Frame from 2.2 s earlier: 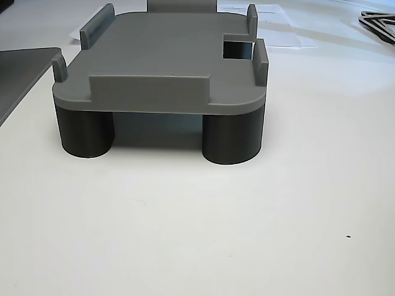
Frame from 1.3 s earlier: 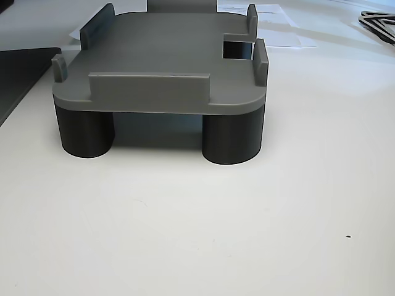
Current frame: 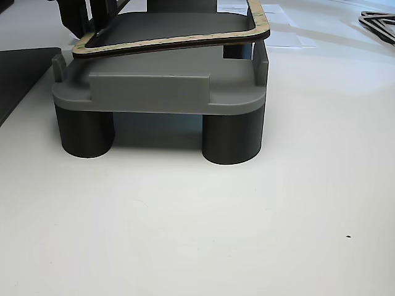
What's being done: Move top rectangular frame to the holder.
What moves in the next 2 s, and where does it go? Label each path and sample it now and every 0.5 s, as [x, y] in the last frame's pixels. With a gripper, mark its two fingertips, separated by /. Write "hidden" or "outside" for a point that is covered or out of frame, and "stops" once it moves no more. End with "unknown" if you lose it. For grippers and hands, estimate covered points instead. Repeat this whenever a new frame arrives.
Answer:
black rectangular frame with tan tape: [179, 7] [175, 20] [171, 33] [169, 40] [169, 44]
black robot gripper: [82, 39]/[99, 37] [75, 43]/[97, 41] [67, 46]/[96, 44] outside outside

